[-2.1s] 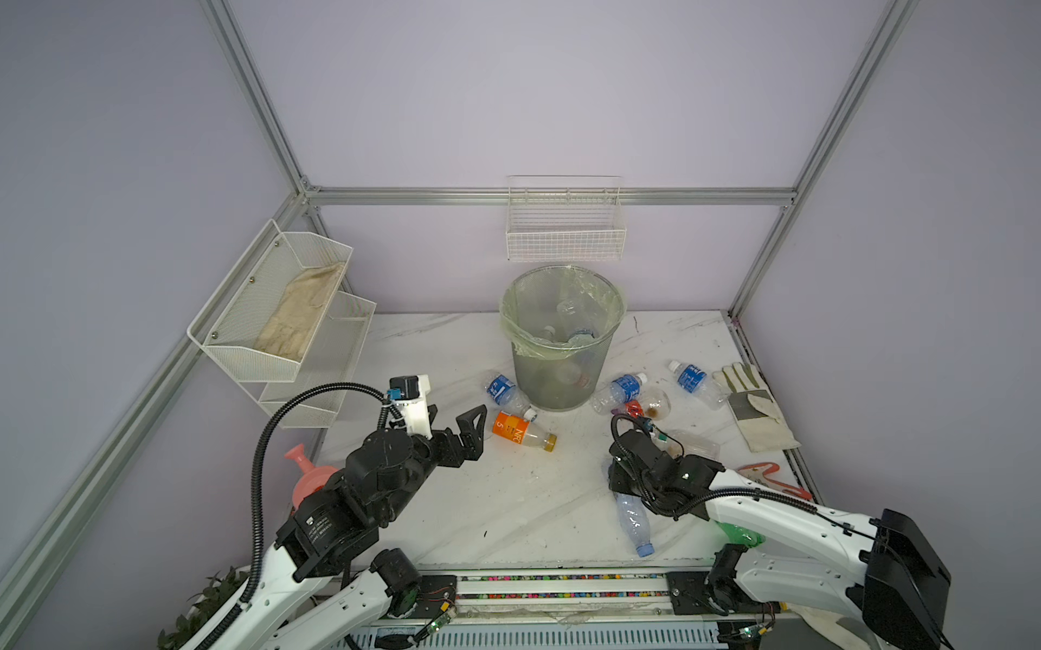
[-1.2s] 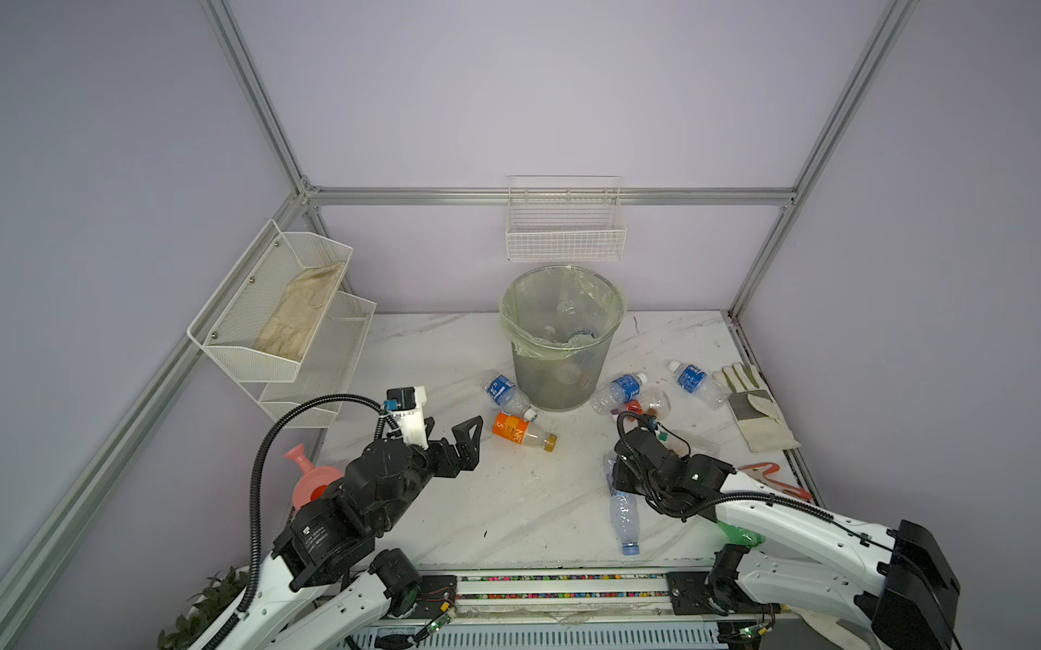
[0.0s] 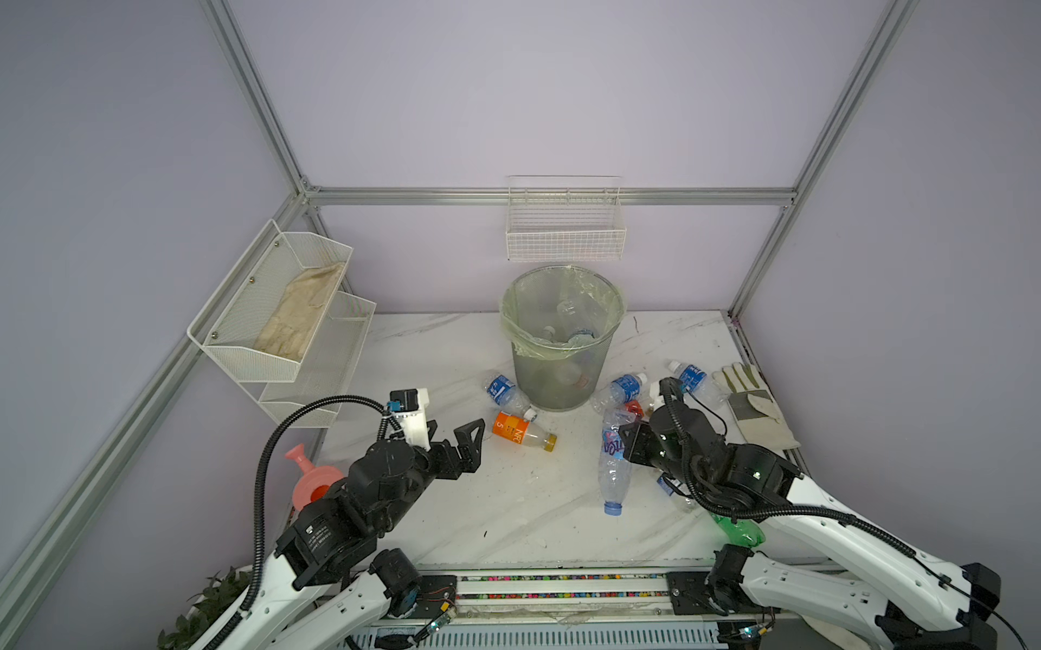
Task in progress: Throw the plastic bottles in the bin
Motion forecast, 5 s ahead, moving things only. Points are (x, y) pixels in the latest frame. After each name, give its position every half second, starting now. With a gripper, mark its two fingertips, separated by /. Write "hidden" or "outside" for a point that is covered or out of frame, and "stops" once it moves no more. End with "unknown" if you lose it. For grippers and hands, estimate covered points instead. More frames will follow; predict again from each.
clear bottle with colorful label: (615, 460) (618, 413) (615, 340) (600, 276) (570, 253) (558, 318) (564, 338) stops
robot's left gripper: (439, 423)/(484, 422) (444, 429)/(488, 428) (453, 436)/(496, 437) (461, 442)/(502, 445) (462, 442)/(503, 447) (462, 442)/(502, 448) (466, 444)/(506, 449) (470, 447)/(512, 444) (482, 454)/(524, 443) (486, 456)/(526, 441) (492, 447)/(529, 425)
robot's right gripper: (620, 429)/(625, 431) (628, 384)/(633, 385) (630, 312)/(634, 313) (613, 251)/(618, 252) (563, 227)/(568, 227) (543, 238)/(591, 240) (565, 261)/(613, 264) (602, 304)/(647, 307) (622, 360)/(662, 368) (627, 396)/(664, 409) (632, 407)/(668, 421)

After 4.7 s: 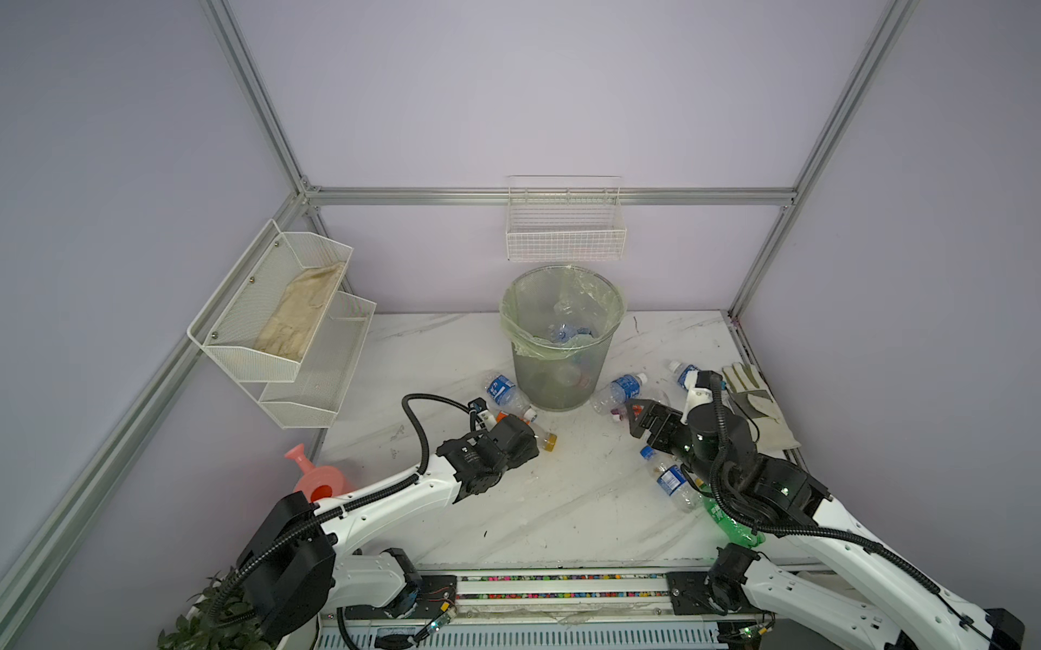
orange-label bottle: (524, 431) (524, 431) (524, 431) (523, 432) (521, 439) (518, 441) (515, 436) (507, 421) (489, 403) (482, 376) (506, 344)
robot's left gripper: (487, 453)/(526, 436) (495, 448)/(531, 425) (497, 445)/(529, 418) (498, 446)/(528, 419) (500, 450)/(528, 425) (506, 444)/(521, 431) (504, 438)/(518, 424) (495, 424)/(510, 408) (474, 412)/(490, 395) (467, 378)/(487, 365) (488, 337)/(513, 329)
robot's right gripper: (628, 402)/(665, 416) (633, 408)/(668, 423) (634, 408)/(669, 423) (634, 408)/(669, 424) (638, 411)/(673, 427) (641, 413)/(676, 429) (645, 413)/(679, 430) (649, 417)/(682, 436) (645, 424)/(678, 444) (637, 430)/(671, 450) (638, 435)/(671, 455)

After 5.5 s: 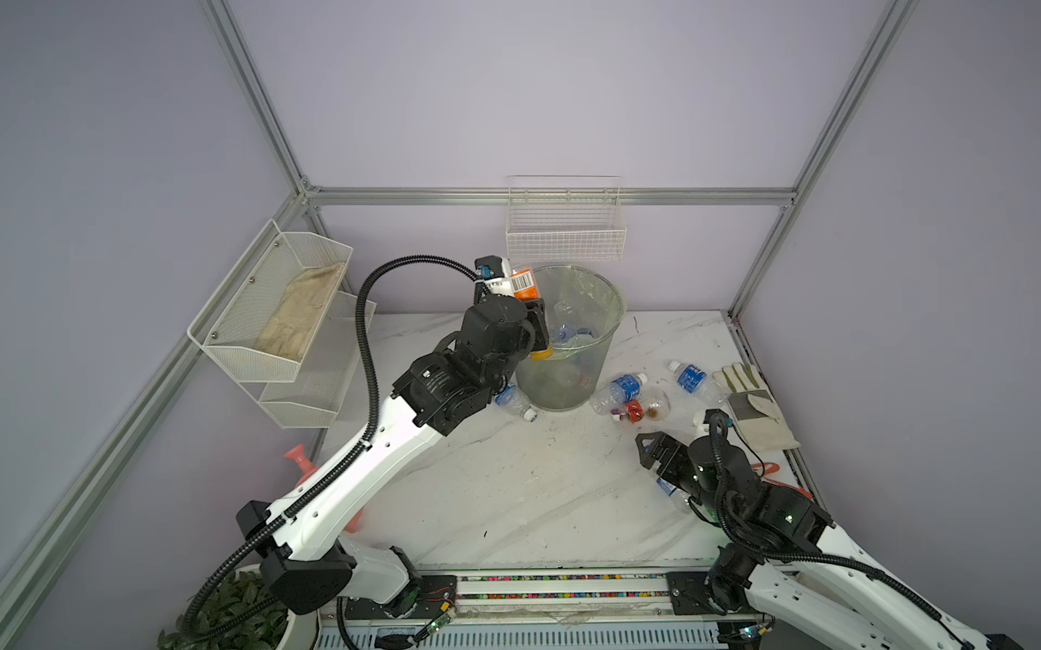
orange-label bottle: (530, 312) (553, 291) (550, 269) (545, 286) (548, 307) stops
blue-label bottle with blue cap: (670, 478) (670, 478) (670, 478) (670, 478) hidden hidden (669, 479) (663, 483) (653, 483) (644, 480) (630, 467)
robot's left gripper: (514, 306)/(540, 302) (538, 286)/(564, 285) (542, 254)/(569, 254) (520, 252)/(568, 258) (499, 239)/(558, 241) (472, 301)/(528, 301) (455, 361)/(506, 357) (446, 383)/(495, 377) (471, 419)/(517, 414) (474, 431)/(518, 424) (465, 439)/(508, 431)
robot's right gripper: (638, 437)/(671, 457) (638, 438)/(671, 458) (638, 438)/(671, 458) (638, 438)/(672, 457) (639, 440)/(672, 460) (641, 450)/(680, 472) (661, 444)/(699, 470) (650, 456)/(685, 482) (641, 460)/(671, 487) (624, 470)/(654, 490) (621, 467)/(637, 478)

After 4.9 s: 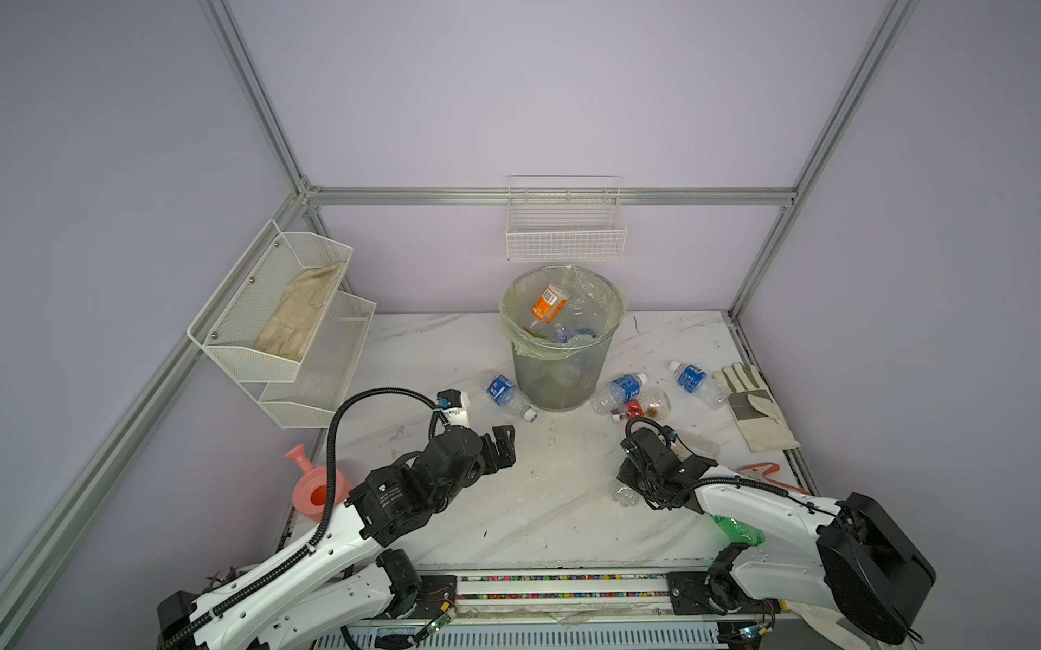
blue-label bottle with blue cap: (636, 471) (613, 456) (630, 421) (651, 367) (645, 307) (614, 271) (593, 256) (574, 327) stops
robot's left gripper: (468, 437)/(512, 429) (451, 441)/(495, 432) (411, 434)/(461, 431) (394, 442)/(446, 443) (402, 444)/(453, 451) stops
robot's right gripper: (623, 468)/(639, 479) (599, 455)/(615, 463) (605, 425)/(619, 431) (646, 348)/(664, 353) (624, 305)/(647, 305) (588, 275)/(612, 273) (575, 256)/(596, 257) (573, 273)/(621, 274) (603, 329)/(645, 335) (623, 408)/(660, 428) (683, 427)/(710, 468)

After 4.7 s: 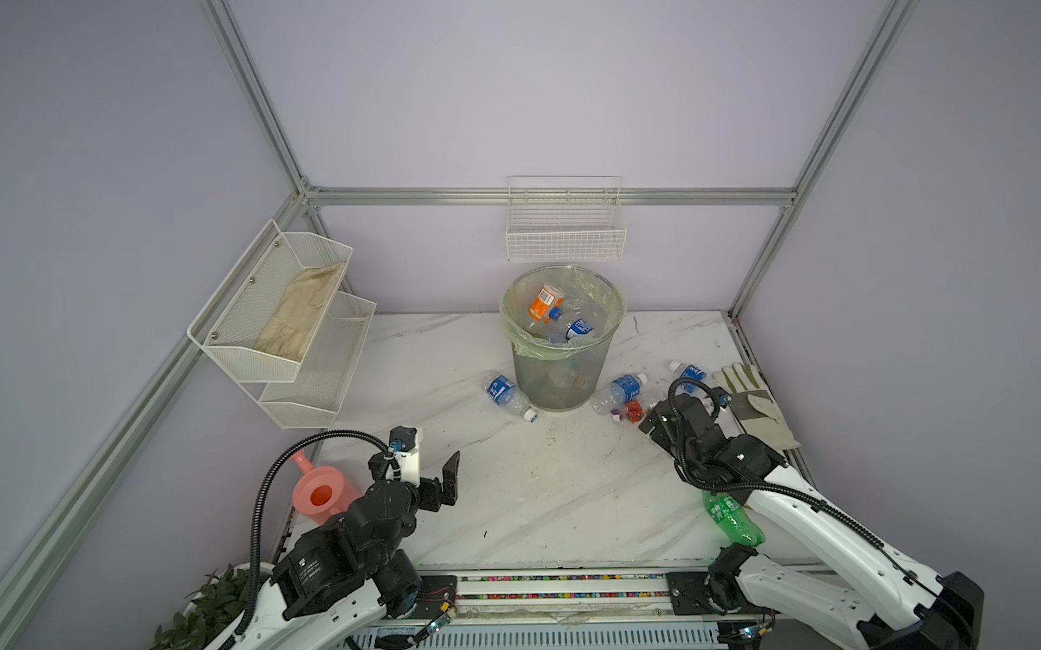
robot's right gripper: (651, 412)/(686, 441) (702, 436)/(720, 481) (727, 458)/(725, 503) (723, 460)/(718, 501) (718, 468)/(712, 507) (719, 465)/(714, 500) (714, 457)/(710, 488) (674, 373)/(686, 409) (688, 382)/(728, 408) (676, 405)/(714, 428) (666, 422)/(698, 442)

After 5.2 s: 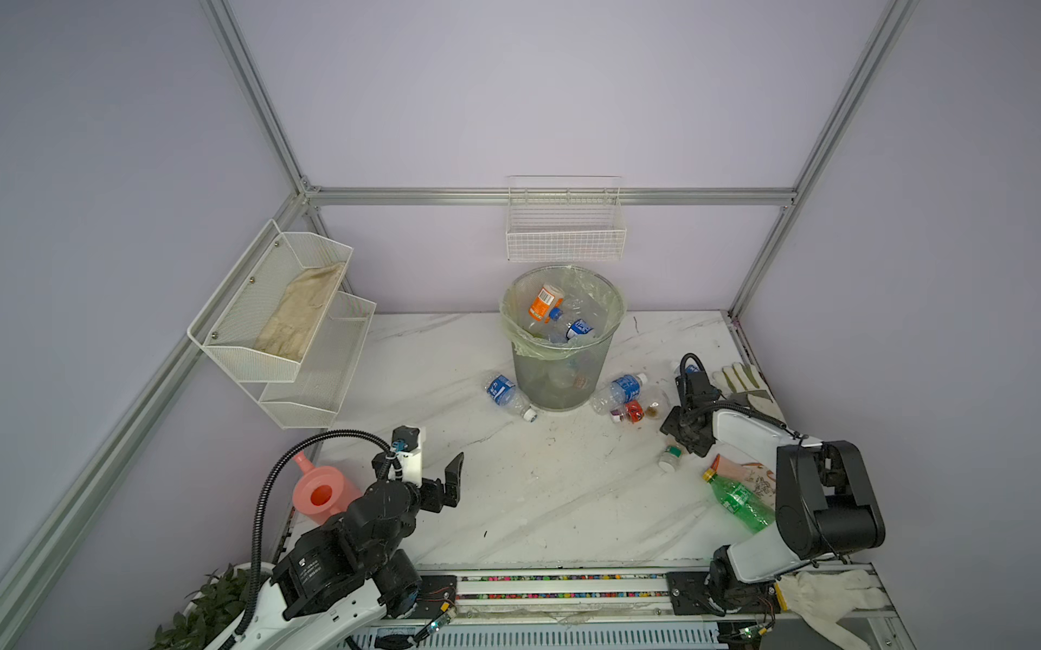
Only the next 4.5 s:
clear bottle with green band: (683, 437) (691, 433) (696, 413) (678, 396) (638, 358) (597, 321) (560, 297) (548, 317) stops
robot's left gripper: (412, 444)/(462, 455) (412, 444)/(461, 455) (411, 444)/(461, 455) (411, 445)/(461, 455) (411, 445)/(461, 455) (411, 445)/(461, 455) (411, 445)/(461, 455) (411, 445)/(460, 455) (413, 445)/(463, 451) (449, 431)/(490, 420)
robot's right gripper: (671, 428)/(695, 443) (680, 423)/(700, 437) (693, 393)/(713, 406) (676, 380)/(693, 390) (683, 308)/(696, 316) (628, 267)/(643, 273) (544, 276)/(581, 286) (595, 254)/(632, 267) (612, 322)/(647, 335) (614, 398)/(646, 412)

